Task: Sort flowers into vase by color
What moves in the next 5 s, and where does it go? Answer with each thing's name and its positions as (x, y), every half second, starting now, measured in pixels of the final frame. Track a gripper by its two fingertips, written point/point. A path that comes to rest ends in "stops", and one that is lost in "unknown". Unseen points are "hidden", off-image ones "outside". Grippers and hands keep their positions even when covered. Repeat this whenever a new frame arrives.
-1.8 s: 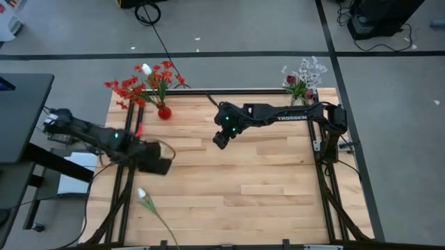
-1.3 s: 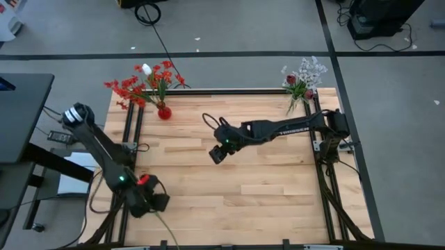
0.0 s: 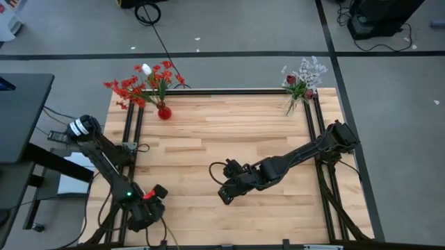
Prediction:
white tulip with green stem: (154, 212) (156, 212) (164, 195) (186, 165) (196, 148) (197, 125) (193, 94) (187, 94) (178, 93) (155, 88) (147, 85)
robot's left gripper: (159, 210)/(155, 216) (159, 210)/(157, 211) (165, 192)/(164, 193) (186, 160)/(186, 161) (197, 143)/(196, 143) (198, 139)/(196, 145) (192, 103)/(197, 107) (193, 92)/(195, 94) (179, 94)/(179, 95) (145, 82)/(146, 82) (150, 78)/(150, 78)
robot's right gripper: (221, 189)/(227, 184) (219, 181)/(225, 176) (198, 181)/(201, 175) (195, 165)/(198, 161) (198, 155)/(200, 152) (202, 136)/(202, 136) (196, 103)/(197, 102) (194, 102)/(194, 102) (207, 100)/(210, 95) (212, 93)/(216, 90) (211, 96)/(215, 92)

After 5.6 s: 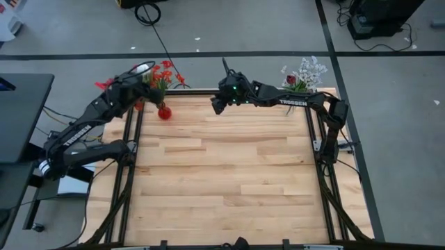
white tulip with green stem: (149, 85) (156, 94) (176, 88) stops
robot's left gripper: (149, 82)/(151, 82) (150, 95)/(158, 96) (152, 89)/(159, 92) (156, 62)/(160, 71) (213, 93)/(213, 96) (228, 119)/(228, 119) (219, 130)/(219, 130) (199, 133)/(199, 133) (195, 141)/(195, 141) (177, 141)/(177, 141) (171, 141)/(171, 141)
robot's right gripper: (211, 99)/(215, 95) (215, 110)/(219, 107) (221, 106)/(223, 102) (230, 98)/(231, 92) (246, 91)/(246, 90) (253, 110)/(253, 109) (254, 131)/(254, 131) (265, 134)/(265, 134) (267, 133)/(267, 133) (269, 130)/(269, 130) (271, 132)/(271, 132)

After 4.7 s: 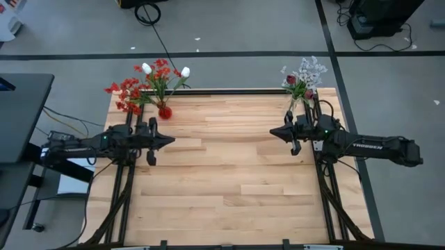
robot's left gripper: (175, 140)/(175, 140) (170, 141)/(170, 141) (170, 141)/(170, 141) (175, 142)/(175, 142) (176, 149)/(176, 149) (175, 148)/(175, 148) (175, 153)/(175, 153) stops
robot's right gripper: (270, 130)/(270, 130) (271, 133)/(271, 133) (272, 134)/(272, 134) (272, 135)/(272, 135) (271, 140)/(271, 140) (272, 139)/(272, 139) (273, 141)/(273, 141) (283, 140)/(283, 140) (279, 144)/(279, 142) (283, 121)/(283, 120) (284, 119)/(284, 118)

